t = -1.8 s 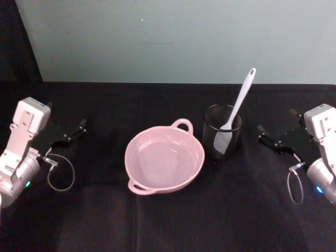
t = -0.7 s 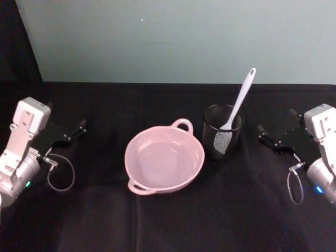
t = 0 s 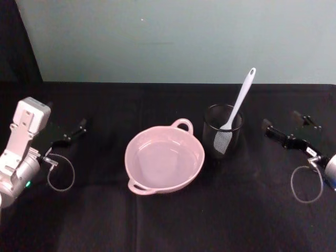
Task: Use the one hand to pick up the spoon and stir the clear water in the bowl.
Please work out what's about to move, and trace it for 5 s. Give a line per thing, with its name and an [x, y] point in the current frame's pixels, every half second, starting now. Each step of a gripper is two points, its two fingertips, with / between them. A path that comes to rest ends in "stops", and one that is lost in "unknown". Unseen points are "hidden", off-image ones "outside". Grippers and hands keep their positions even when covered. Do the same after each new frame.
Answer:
white silicone spoon: [234, 113] [234, 113] [234, 113] [234, 113] [234, 113] [234, 113] [233, 114] [235, 107] [239, 87] [232, 64] [195, 89]
robot's right gripper: [263, 124]/[291, 116] [251, 105]/[272, 106] [237, 85]/[259, 88] [228, 82]/[251, 85] [228, 81]/[249, 84] [233, 82]/[245, 83] [239, 83]/[242, 83] [238, 79]/[242, 79] [240, 55]/[243, 54] [229, 30]/[233, 29] [184, 45]/[187, 43]

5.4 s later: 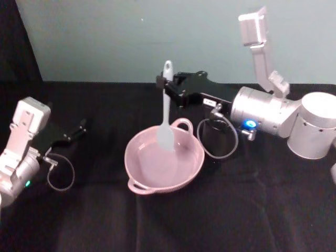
white silicone spoon: [166, 110] [159, 124] [165, 119] [171, 130] [160, 142] [156, 138] [164, 127] [169, 123] [165, 139] [164, 127] [163, 115]
robot's right gripper: [158, 82]/[161, 79] [149, 98]/[152, 95] [153, 95]/[156, 92] [165, 105]/[168, 102] [152, 123]/[154, 119] [136, 105]/[139, 102] [145, 91]/[149, 88] [162, 99]/[165, 96] [150, 118]/[153, 115] [133, 105]/[136, 102] [146, 87]/[149, 85]

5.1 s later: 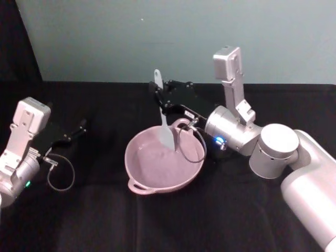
white silicone spoon: [163, 113] [160, 127] [156, 135] [150, 123] [167, 118] [167, 134] [148, 141] [142, 127] [158, 117] [165, 130] [163, 142]
robot's right gripper: [150, 86]/[154, 83] [161, 101]/[164, 98] [140, 110]/[143, 107] [135, 91]/[138, 88] [157, 82]/[160, 80] [159, 108]/[162, 105] [131, 119]/[134, 115] [124, 100]/[127, 97] [146, 86]/[150, 84] [160, 107]/[163, 104] [139, 120]/[142, 117]

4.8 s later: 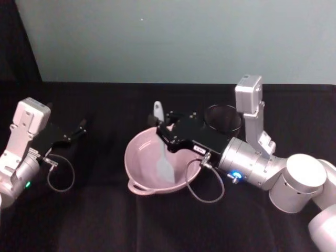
white silicone spoon: [162, 145] [163, 136] [164, 127] [165, 121] [168, 122] [173, 113] [177, 105] [181, 100] [191, 85] [206, 77] [221, 79]
robot's right gripper: [150, 119]/[152, 116] [129, 115]/[132, 111] [138, 94]/[142, 91] [155, 97]/[158, 94] [159, 93]/[162, 91] [164, 81]/[167, 79] [169, 71]/[173, 69] [175, 65]/[179, 63] [186, 49]/[190, 47] [217, 31]/[221, 30] [238, 36]/[241, 36]

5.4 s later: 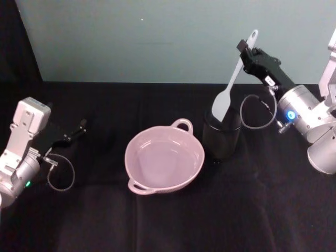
white silicone spoon: [233, 80] [233, 97] [232, 106] [231, 110] stops
robot's right gripper: [240, 44]/[244, 45] [239, 66]/[242, 66] [237, 74]/[240, 74] [237, 77]/[240, 77] [235, 80]/[238, 80] [235, 81]/[238, 81] [229, 80]/[242, 80] [228, 83]/[251, 82] [240, 91]/[265, 89] [251, 98]/[278, 93] [271, 92]/[303, 86]

